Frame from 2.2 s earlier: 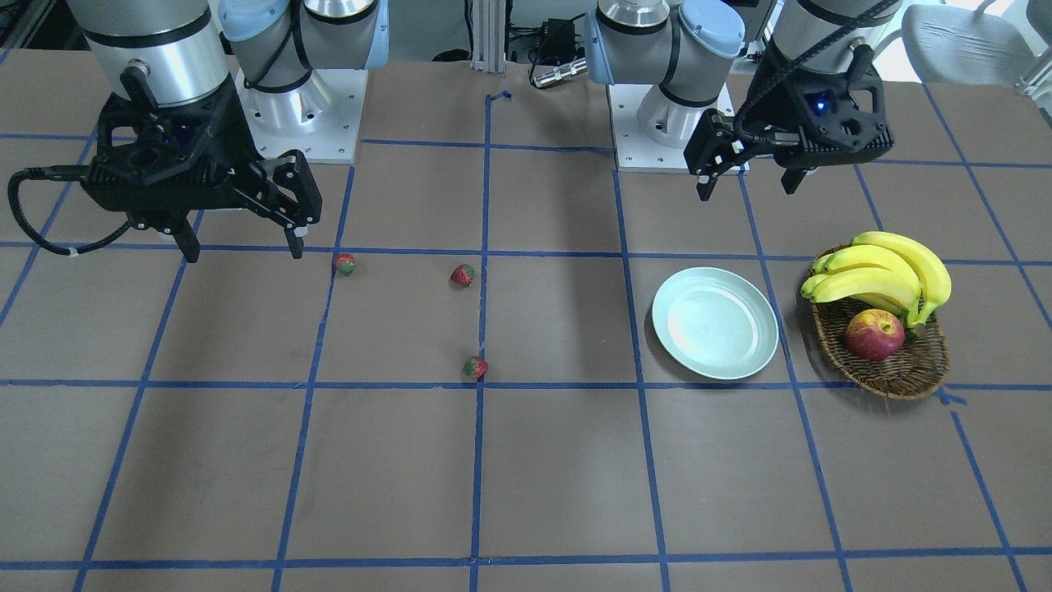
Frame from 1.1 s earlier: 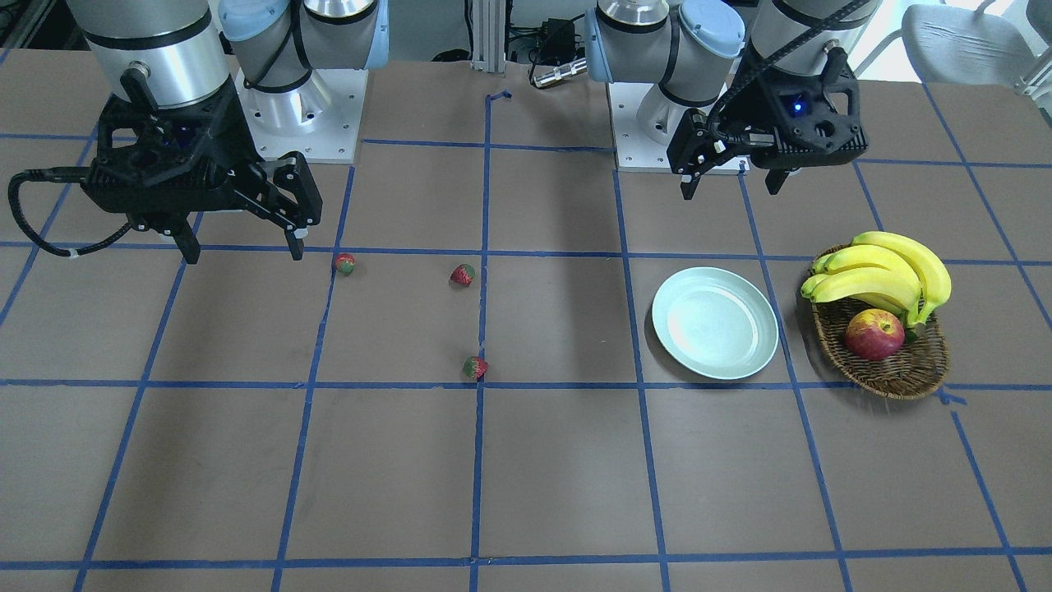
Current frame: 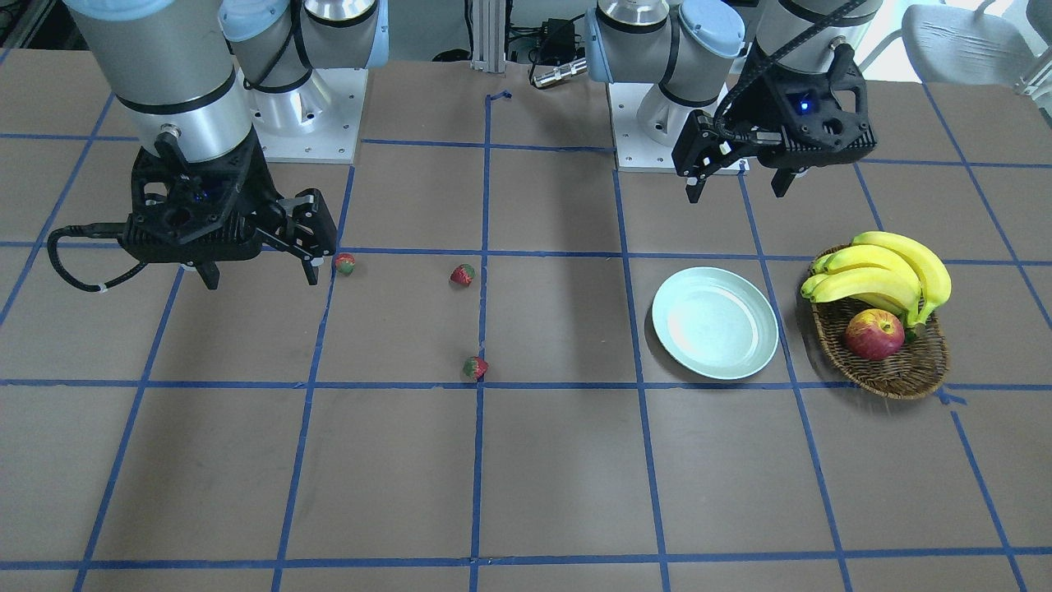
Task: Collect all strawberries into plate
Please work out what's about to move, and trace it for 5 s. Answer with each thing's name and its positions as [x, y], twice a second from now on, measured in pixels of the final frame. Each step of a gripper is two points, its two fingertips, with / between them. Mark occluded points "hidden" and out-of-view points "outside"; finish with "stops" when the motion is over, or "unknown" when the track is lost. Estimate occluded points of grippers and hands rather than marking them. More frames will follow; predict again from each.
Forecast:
robot's left gripper: [773, 192]/[695, 198] [772, 197]/[694, 204] [771, 202]/[695, 209] [767, 207]/[692, 214] [764, 210]/[690, 217] [762, 213]/[688, 220] [761, 217]/[687, 224] [758, 221]/[685, 228] [762, 220]/[688, 227] [766, 222]/[692, 227] [770, 223]/[697, 229]
robot's right gripper: [309, 275]/[217, 279] [316, 284]/[230, 280] [378, 330]/[302, 324] [479, 376]/[413, 370] [498, 376]/[441, 365] [499, 370]/[451, 359] [485, 369]/[466, 364] [505, 368]/[485, 364] [562, 340]/[542, 336] [577, 331]/[552, 326] [580, 327]/[525, 317]

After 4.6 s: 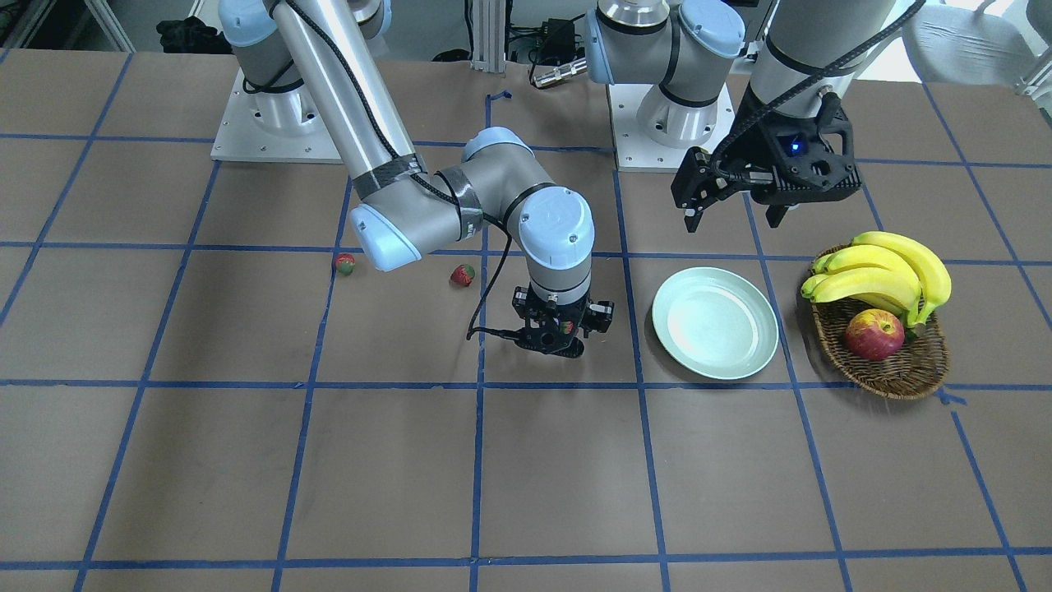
red strawberry: [464, 275] hidden hidden hidden hidden hidden hidden hidden [491, 285] [533, 314] [535, 314]
robot's right gripper: [579, 331]/[550, 325] [574, 326]/[518, 316] [504, 306]/[448, 297] [483, 293]/[433, 286] [475, 288]/[439, 286] [472, 282]/[441, 280] [476, 278]/[447, 278] [476, 278]/[456, 278] [508, 292]/[487, 291] [543, 316]/[521, 314] [556, 314]/[501, 309]

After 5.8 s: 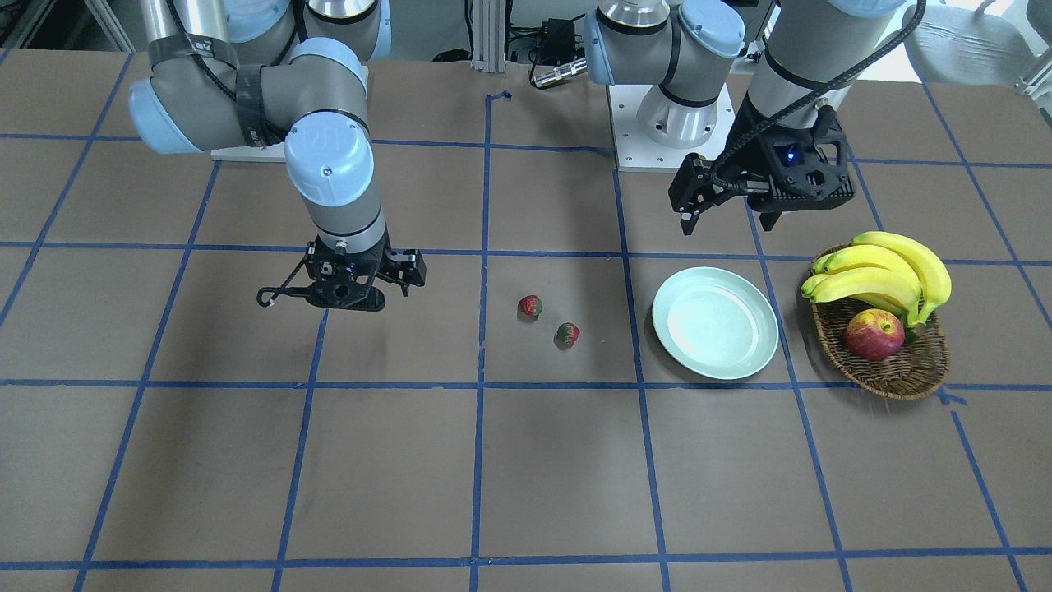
red strawberry: hidden hidden hidden hidden [368, 268] [425, 290] [495, 317] [539, 334] hidden hidden [528, 345]
robot's right gripper: [412, 294]/[352, 289] [371, 273]/[314, 268] [380, 260]/[329, 256] [369, 262]/[340, 259] [370, 268]/[352, 265] [439, 294]/[421, 290] [517, 319]/[499, 315] [547, 335]/[529, 330] [556, 337]/[520, 328] [549, 330]/[506, 321] [442, 329]/[391, 320]

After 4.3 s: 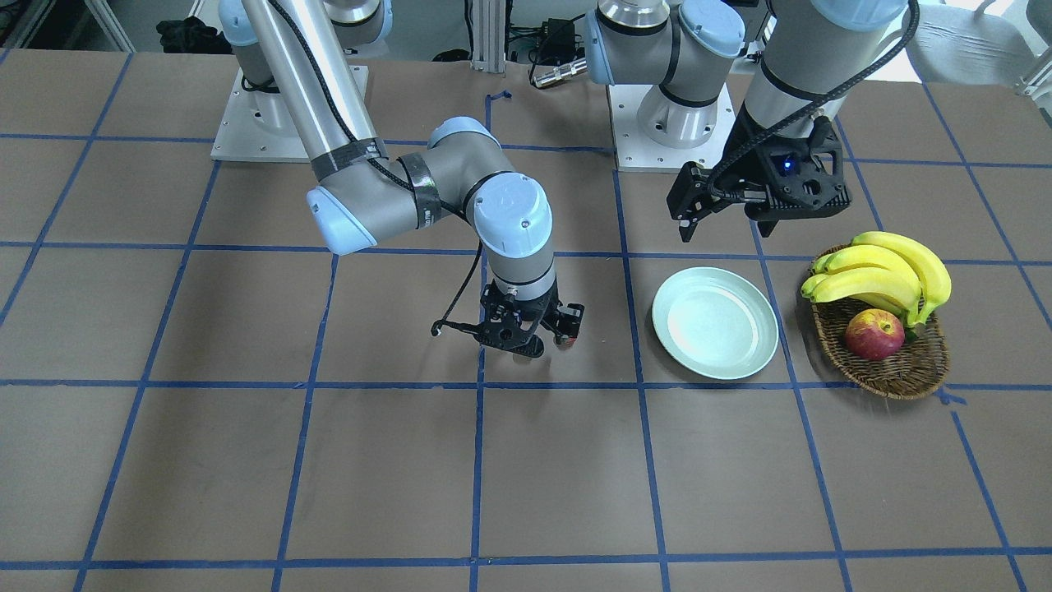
robot's left gripper: [759, 232]/[687, 237] [757, 231]/[686, 236] [750, 231]/[680, 236] [737, 220]/[668, 223] [711, 241]/[646, 249] [666, 278]/[611, 295] [630, 303]/[581, 326] [610, 313]/[563, 337] [601, 319]/[557, 340] [583, 333]/[565, 341] [631, 344]/[610, 349]
robot's right gripper: [557, 336]/[517, 326] [504, 330]/[457, 321] [374, 315]/[316, 308] [335, 243]/[248, 240] [330, 239]/[238, 247] [309, 236]/[216, 242] [308, 234]/[216, 239] [309, 233]/[216, 238] [311, 226]/[220, 232] stops

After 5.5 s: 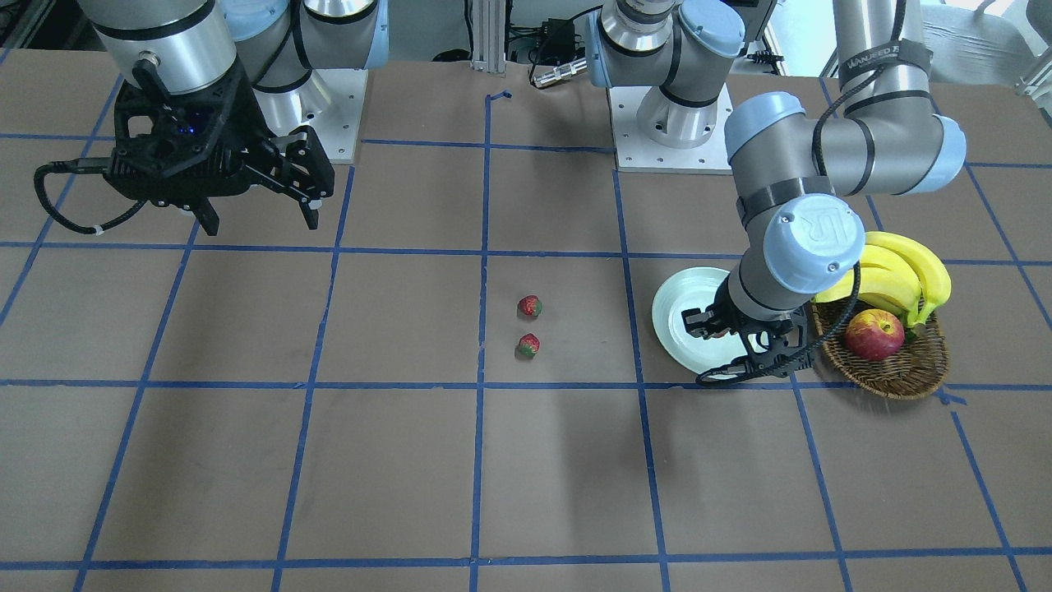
red strawberry: hidden hidden [735, 330] [741, 322] [747, 314] [750, 311] [750, 311] [750, 311] [750, 311] [750, 311] hidden
robot's left gripper: [730, 327]/[709, 331] [755, 316]/[735, 321] [761, 312]/[734, 319] [746, 305]/[691, 320] [683, 304]/[623, 314] [622, 317]/[561, 318] [586, 342]/[528, 335] [567, 349]/[512, 338] [550, 342]/[525, 337] [584, 352]/[567, 350] [688, 336]/[671, 334]

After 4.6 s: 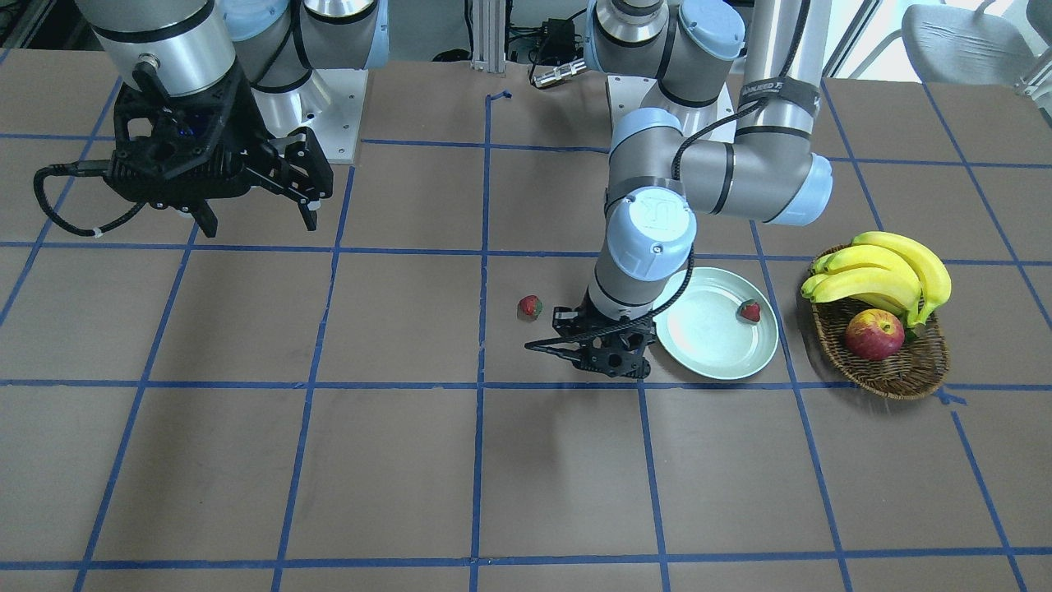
red strawberry: [529, 307] [529, 307] [529, 307] [529, 307] [529, 307] hidden hidden [533, 307] [579, 316] [665, 332] [714, 335]
robot's left gripper: [596, 352]/[578, 349] [698, 333]/[682, 331] [727, 311]/[707, 310] [738, 316]/[681, 311] [655, 304]/[595, 293] [600, 302]/[542, 294] [572, 304]/[518, 298] [559, 305]/[517, 302] [559, 318]/[540, 316] [667, 338]/[645, 336] [729, 332]/[708, 329]

